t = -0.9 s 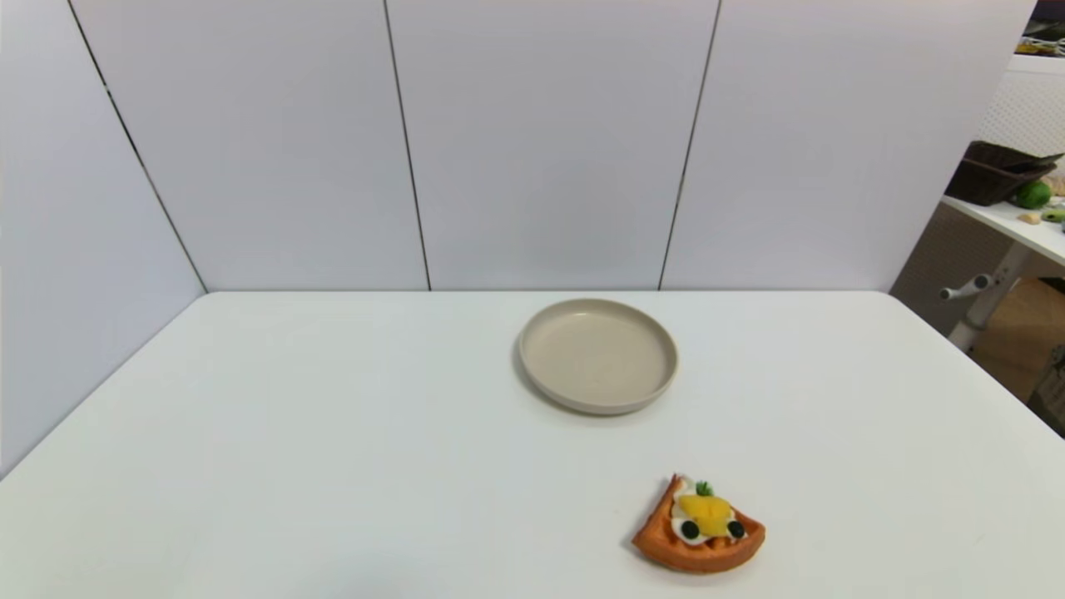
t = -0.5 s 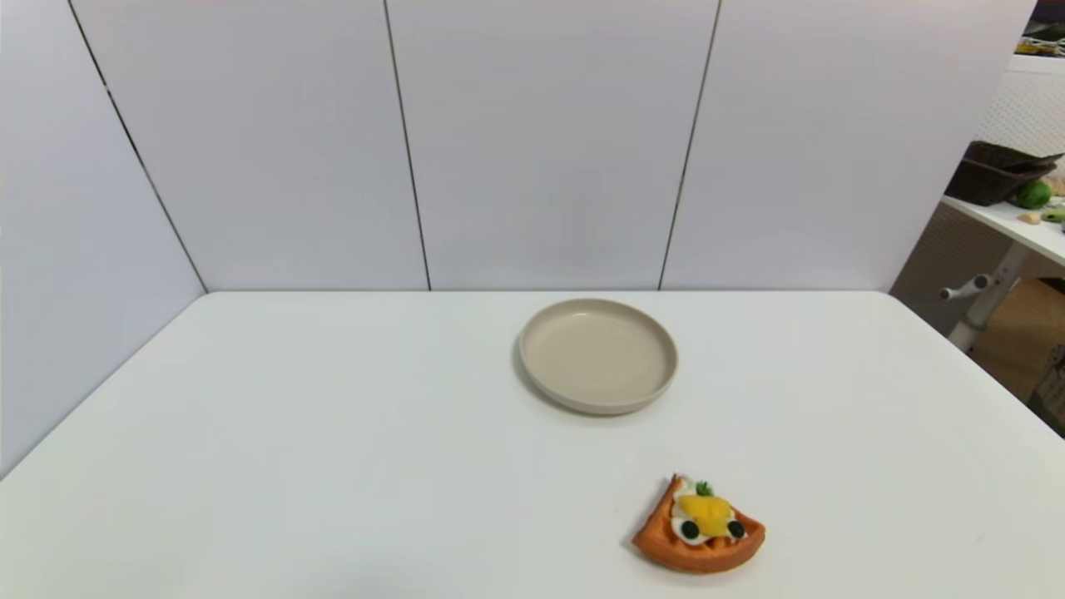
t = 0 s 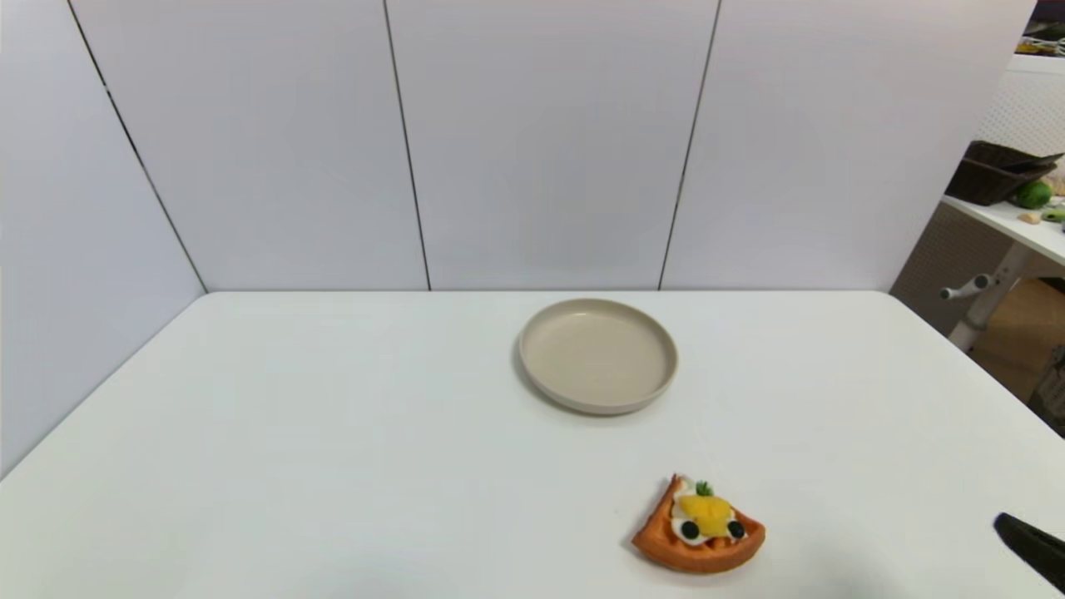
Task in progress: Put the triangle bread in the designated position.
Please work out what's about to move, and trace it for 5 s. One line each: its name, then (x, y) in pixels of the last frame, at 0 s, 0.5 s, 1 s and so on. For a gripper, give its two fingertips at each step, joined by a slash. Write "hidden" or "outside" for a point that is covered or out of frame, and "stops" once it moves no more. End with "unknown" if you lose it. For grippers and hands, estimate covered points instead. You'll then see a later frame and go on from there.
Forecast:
triangle waffle bread with toppings: (699, 527) (699, 527) (699, 527) (699, 527) (697, 526) (685, 479) (631, 303) (611, 290) (591, 278) (575, 272) (569, 284)
robot's right gripper: (989, 527)/(1049, 431) outside/(842, 503) (731, 591)/(761, 482) (690, 585)/(716, 481) (684, 565)/(697, 506) (669, 496)/(685, 450) (616, 310)/(639, 279) (566, 261)/(589, 239) (565, 269)/(586, 250) (562, 282)/(593, 252) (566, 282)/(603, 246)

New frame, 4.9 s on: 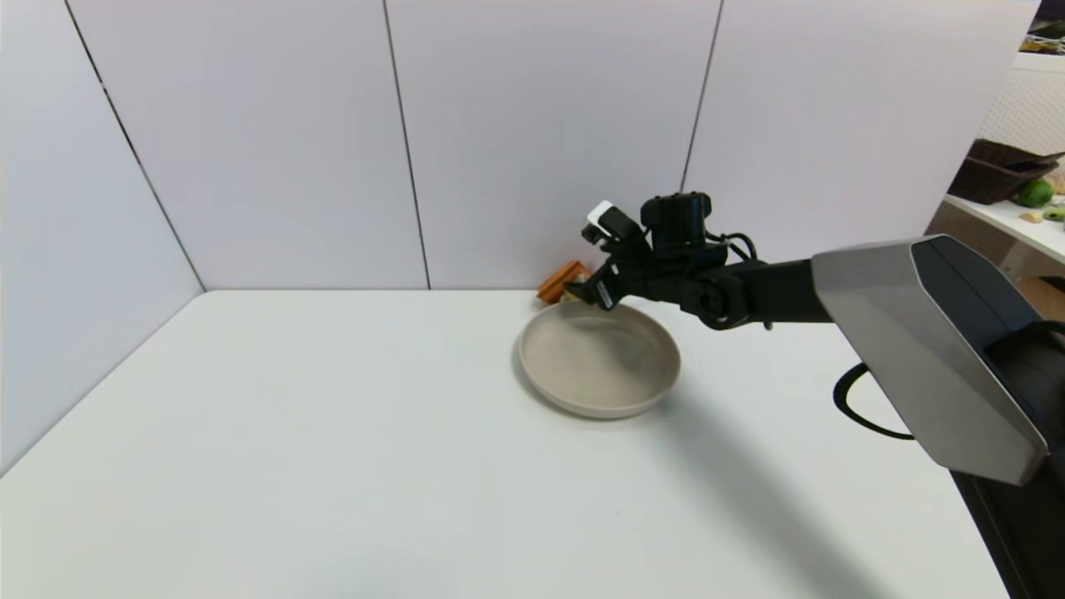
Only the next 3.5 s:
robot's right gripper: (564, 283)/(600, 249) (582, 253)/(625, 215) (677, 283)/(732, 246) (901, 435)/(986, 393) (1039, 541)/outside outside outside outside

